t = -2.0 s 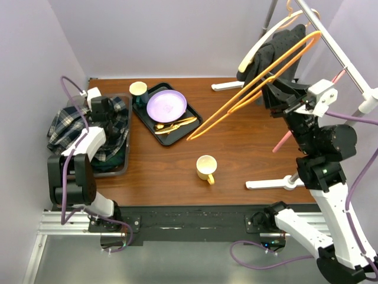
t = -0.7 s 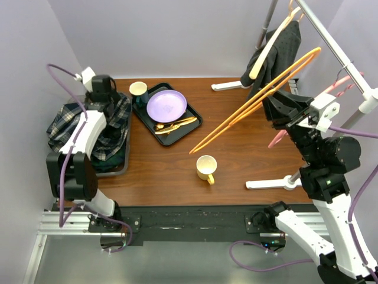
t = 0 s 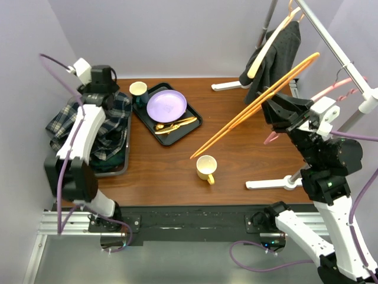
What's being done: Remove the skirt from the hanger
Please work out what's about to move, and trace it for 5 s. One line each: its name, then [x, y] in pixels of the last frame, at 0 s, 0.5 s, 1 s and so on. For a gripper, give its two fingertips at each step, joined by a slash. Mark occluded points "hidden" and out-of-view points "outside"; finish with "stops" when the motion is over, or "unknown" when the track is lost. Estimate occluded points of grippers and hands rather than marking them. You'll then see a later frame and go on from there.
orange hanger: [258, 104] [256, 105] [253, 106] [253, 108] [252, 110] [249, 110] [232, 114] [215, 130] [213, 132] [214, 131] [215, 126]
cream hanger: [275, 37] [274, 37] [275, 34] [276, 32] [277, 31] [278, 31] [278, 30] stops
robot's left gripper: [96, 98]/[108, 87] [78, 129]/[86, 119] [93, 146]/[99, 138] [71, 103]/[80, 89] [93, 138]/[98, 131] [79, 102]/[93, 89] [131, 82]/[146, 85] [150, 87]/[160, 99] [169, 103]/[175, 117] [183, 122]/[185, 125] [187, 120]/[187, 121]
robot's right gripper: [258, 90]/[262, 87] [256, 92]/[261, 88] [254, 94]/[258, 90] [253, 94]/[257, 90] [252, 97]/[256, 93] [251, 98]/[256, 95] [236, 98]/[239, 94] [217, 114]/[217, 109] [213, 118]/[213, 114] stops

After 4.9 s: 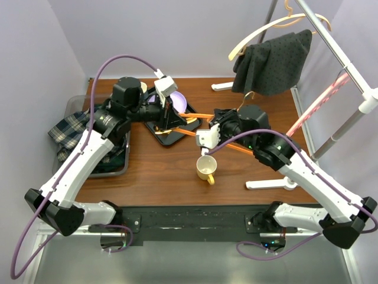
orange hanger: [215, 129] [217, 108] [239, 89] [262, 74] [288, 70] [297, 71] [297, 71] [300, 74] [298, 71] [301, 70] [301, 74]
pink hanger: [313, 109] [312, 110] [314, 111] [318, 112] [318, 110] [315, 102] [319, 98] stops
robot's left gripper: [186, 121]/[187, 121] [187, 109]/[187, 109] [196, 94]/[196, 94] [221, 79]/[221, 79] [249, 77]/[249, 77] [257, 73]/[257, 73] [250, 83]/[256, 94] [218, 80]/[232, 98] [170, 94]/[191, 107] [146, 104]/[169, 115] [143, 103]/[168, 114]
robot's right gripper: [214, 115]/[213, 111] [212, 137]/[219, 109] [249, 121]/[262, 91] [293, 106]/[300, 83] [303, 111]/[310, 90] [303, 114]/[311, 94] [293, 110]/[306, 92] [251, 84]/[271, 73] [219, 51]/[244, 53] [237, 35]/[252, 46] [242, 29]/[251, 40]

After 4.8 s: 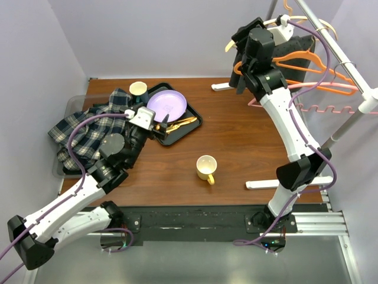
orange hanger: [300, 73] [304, 75] [307, 77] [307, 77] [308, 78] [308, 76] [309, 76] [309, 75] [308, 74] [306, 86] [316, 94]
cream hanger: [281, 27] [281, 27] [282, 27] [285, 27] [286, 26] [289, 23] [287, 20] [278, 18] [262, 33] [251, 38] [241, 33]
dark gray dotted skirt: [273, 64] [273, 64] [275, 64] [277, 65] [278, 66] [280, 63] [278, 59] [272, 55] [254, 70] [243, 75] [234, 70]
pink hanger: [321, 97] [321, 97] [322, 98] [322, 99] [322, 98] [322, 98] [322, 100] [322, 100] [324, 107] [323, 111] [324, 110]
robot's left gripper: [143, 103]/[168, 114] [143, 103]/[168, 114] [146, 103]/[170, 115] [148, 103]/[171, 116] [148, 104]/[171, 116] [148, 104]/[171, 116] [148, 104]/[172, 116] [149, 104]/[172, 117] [150, 104]/[173, 118] [156, 102]/[178, 118] [165, 99]/[185, 116]
robot's right gripper: [241, 28]/[251, 39] [240, 33]/[249, 44] [248, 26]/[255, 38] [251, 27]/[255, 32] [252, 27]/[252, 28] [253, 23]/[253, 24] [251, 25]/[251, 25] [244, 24]/[244, 25] [232, 46]/[232, 46] [233, 47]/[233, 47] [220, 41]/[220, 41]

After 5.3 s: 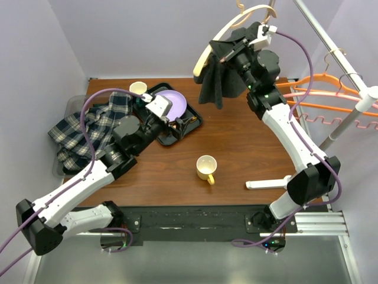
orange hanger: [325, 96] [317, 92] [321, 94] [317, 92] [321, 96] [317, 95] [318, 95] [321, 96] stops
cream hanger: [234, 31] [213, 45] [210, 47] [207, 47] [204, 47] [198, 45] [212, 29] [221, 24] [223, 25] stops
dark gray dotted skirt: [229, 66] [205, 77] [207, 82] [205, 81] [203, 83] [196, 93] [207, 74] [216, 69] stops
robot's left gripper: [172, 102]/[191, 117] [173, 97]/[194, 111] [174, 96]/[195, 109] [181, 99]/[196, 109] [186, 105]/[187, 105] [178, 110]/[178, 111] [186, 117]/[189, 120] [179, 113]/[193, 123] [176, 98]/[194, 113] [176, 92]/[196, 106] [182, 90]/[199, 104]
robot's right gripper: [211, 43]/[211, 43] [197, 56]/[197, 57] [191, 60]/[191, 60] [191, 58]/[191, 58] [192, 55]/[192, 55] [183, 48]/[183, 48] [189, 41]/[189, 41] [205, 28]/[206, 28] [201, 33]/[201, 33] [205, 33]/[205, 33] [205, 34]/[205, 34]

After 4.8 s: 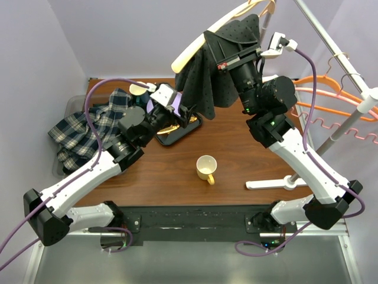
cream hanger: [223, 26] [224, 27] [223, 26] [228, 16] [233, 4] [228, 0] [224, 3] [233, 10] [242, 23] [246, 38] [250, 44]
dark gray dotted skirt: [215, 69] [217, 70] [215, 73] [210, 72] [203, 86] [104, 140] [123, 116] [76, 82] [66, 108] [88, 128] [95, 126]
robot's left gripper: [176, 91]/[195, 104] [199, 99]/[204, 104] [198, 107]/[198, 107] [183, 113]/[183, 113] [164, 123]/[164, 123] [110, 100]/[110, 100] [78, 50]/[78, 50] [34, 27]/[34, 27] [49, 57]/[49, 57] [75, 93]/[75, 93] [99, 116]/[99, 116]
robot's right gripper: [206, 33]/[206, 33] [204, 35]/[204, 35] [202, 29]/[202, 29] [195, 16]/[195, 16] [200, 4]/[200, 4] outside outside [214, 17]/[214, 17] [218, 40]/[218, 40] [218, 64]/[218, 64] [220, 75]/[220, 75]

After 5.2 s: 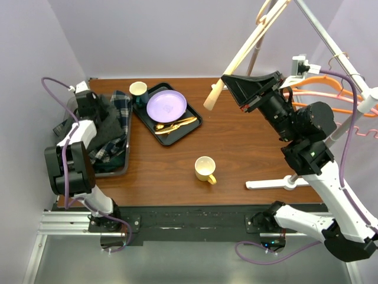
cream hanger: [252, 46] [252, 47] [250, 47] [253, 49] [253, 49] [251, 48] [251, 46] [249, 50] [246, 61] [250, 59] [253, 59]
dark gray dotted skirt: [97, 124] [97, 123] [99, 127] [99, 120] [94, 123] [96, 126] [96, 127] [94, 127] [90, 128] stops
robot's left gripper: [101, 111]/[103, 110] [69, 106]/[84, 92] [93, 149]/[101, 139] [98, 137]/[105, 131] [91, 116]/[106, 105] [99, 97]/[105, 93] [104, 116]/[113, 110] [107, 73]/[127, 71] [147, 83]/[163, 94] [186, 92]/[197, 111] [209, 91]/[216, 100]
robot's right gripper: [223, 76]/[223, 76] [224, 77]/[224, 77] [219, 80]/[220, 80] [222, 81]/[222, 81] [226, 81]/[226, 81] [222, 82]/[222, 82] [219, 81]/[219, 81] [217, 80]/[217, 80] [214, 83]/[214, 83] [218, 77]/[218, 77] [219, 75]/[220, 75]

